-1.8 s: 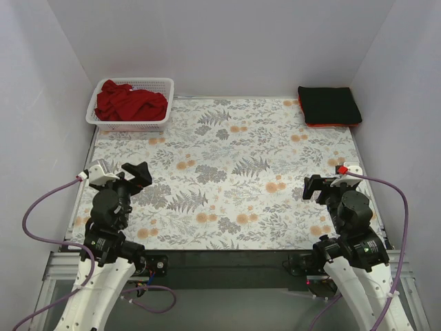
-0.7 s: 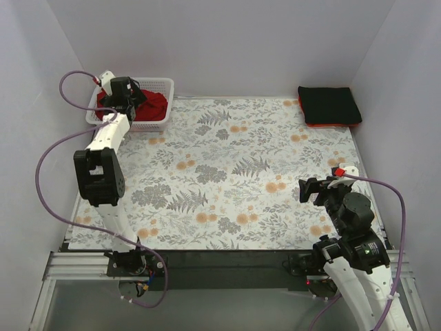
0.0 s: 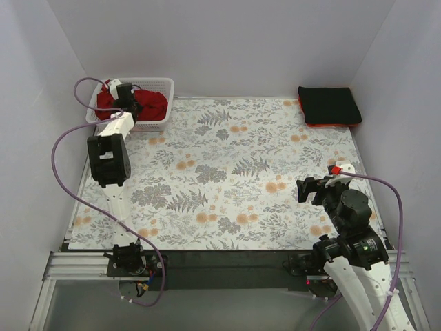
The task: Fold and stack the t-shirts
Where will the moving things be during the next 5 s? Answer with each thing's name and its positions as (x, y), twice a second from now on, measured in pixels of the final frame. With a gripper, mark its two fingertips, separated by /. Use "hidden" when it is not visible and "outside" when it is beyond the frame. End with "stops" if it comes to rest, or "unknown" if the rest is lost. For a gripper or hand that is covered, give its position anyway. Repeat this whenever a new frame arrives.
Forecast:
red t-shirt: (130, 104) (134, 94) (177, 119) (221, 145) (252, 163) (252, 163) (254, 162) (256, 160) (257, 162) (258, 163) (253, 150)
robot's left gripper: (135, 108)/(135, 108) (121, 70)/(121, 70) (163, 40)/(164, 40) (182, 83)/(199, 82) (171, 160)/(188, 159) (173, 172)/(190, 171) (173, 173)/(190, 172) (176, 176)/(192, 175) (209, 191)/(224, 190) (247, 201)/(260, 200) (249, 191)/(249, 191)
robot's right gripper: (297, 180)/(322, 177) (296, 181)/(321, 177) (296, 181)/(321, 176) (295, 181)/(320, 176) (274, 179)/(295, 175) (260, 167)/(274, 168) (255, 154)/(265, 157) (256, 149)/(256, 149) (278, 114)/(278, 114) (280, 127)/(280, 127) (287, 130)/(287, 130)

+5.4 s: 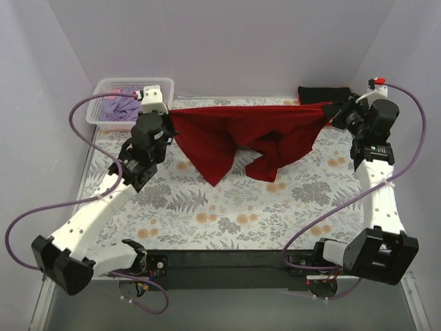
red t-shirt: (247, 135) (238, 157) (236, 144) (240, 167) (246, 179) (245, 175) (241, 169) (237, 162) (235, 160) stops
robot's left gripper: (166, 113)/(166, 113) (157, 149)/(157, 149) (123, 107)/(123, 107) (161, 93)/(161, 93) (176, 113)/(190, 114) (183, 145)/(192, 144) (184, 184)/(184, 184) (169, 172)/(169, 172) (154, 167)/(169, 160) (154, 200)/(165, 194) (157, 202)/(164, 199)
robot's right gripper: (325, 106)/(325, 106) (322, 138)/(322, 138) (354, 109)/(354, 109) (341, 109)/(341, 109) (319, 126)/(331, 132) (284, 160)/(297, 162) (277, 181)/(289, 181) (262, 151)/(274, 151) (275, 154)/(291, 153) (286, 180)/(309, 180) (286, 186)/(309, 186)

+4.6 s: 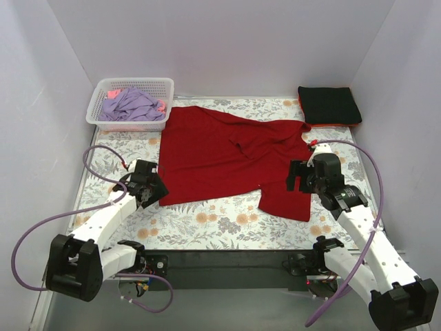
red t-shirt: (235, 159) (235, 159) (235, 159) (235, 159) (235, 158) (236, 158) (236, 158) (236, 158) (236, 158) (241, 147) (246, 143)
robot's left gripper: (155, 200)/(164, 194) (157, 202)/(164, 199) (162, 200)/(164, 199) (163, 200)/(163, 200) (163, 190)/(163, 190) (163, 187)/(163, 187) (163, 187)/(163, 187) (163, 187)/(163, 187) (163, 187)/(163, 187) (154, 154)/(154, 154) (142, 139)/(142, 139)
robot's right gripper: (286, 180)/(309, 181) (286, 186)/(309, 186) (286, 188)/(308, 189) (288, 187)/(312, 189) (301, 202)/(320, 208) (308, 208)/(314, 211) (305, 205)/(312, 209) (304, 205)/(310, 207) (306, 204)/(306, 204) (329, 152)/(329, 152) (347, 140)/(347, 140)

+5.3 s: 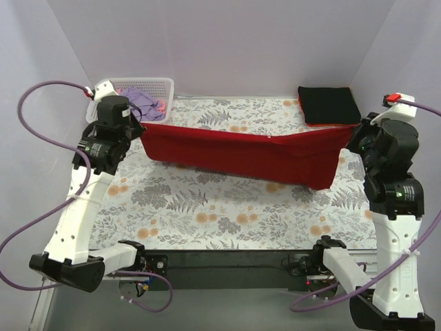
red t-shirt: (248, 153) (238, 149) (233, 172) (231, 187) (231, 185) (231, 186) stops
robot's left gripper: (134, 122)/(134, 122) (45, 92)/(45, 92) (76, 71)/(76, 71) (152, 121)/(152, 121) (162, 132)/(162, 132) (160, 127)/(160, 127) (157, 133)/(157, 133) (156, 134)/(156, 134) (156, 147)/(156, 147) stops
robot's right gripper: (355, 127)/(355, 127) outside (438, 81)/(438, 81) (324, 115)/(324, 115) (310, 132)/(310, 132) (316, 125)/(316, 125) (312, 146)/(312, 146) (308, 149)/(308, 149) (305, 165)/(305, 165) (305, 161)/(305, 161) (303, 176)/(303, 176)

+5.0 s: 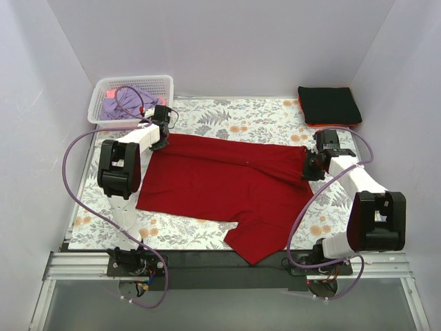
robot's left gripper: (154, 149)/(154, 149) (148, 149)/(156, 146) (152, 150)/(160, 146) (152, 168)/(157, 165) (144, 183)/(152, 178) (152, 157)/(158, 153) (150, 158)/(156, 155) stops
robot's right gripper: (302, 178)/(303, 178) (304, 167)/(311, 169) (310, 168)/(314, 171) (303, 177)/(305, 179) (309, 167)/(313, 171) (302, 148)/(306, 152) (291, 140)/(297, 145) (295, 145)/(299, 149) (294, 142)/(298, 145) (298, 147)/(298, 147) (300, 148)/(302, 150)

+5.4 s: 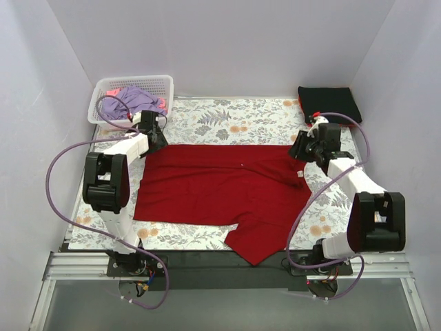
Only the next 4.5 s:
robot's left gripper: (147, 153)/(160, 146) (149, 144)/(165, 137) (149, 160)/(164, 154) stops
robot's right gripper: (289, 152)/(296, 153) (276, 176)/(283, 176) (274, 177)/(281, 176) (272, 175)/(278, 173) (274, 171)/(274, 171) (270, 151)/(270, 151) (273, 157)/(281, 155) (278, 174)/(287, 172) (279, 166)/(286, 163) (277, 148)/(283, 145)

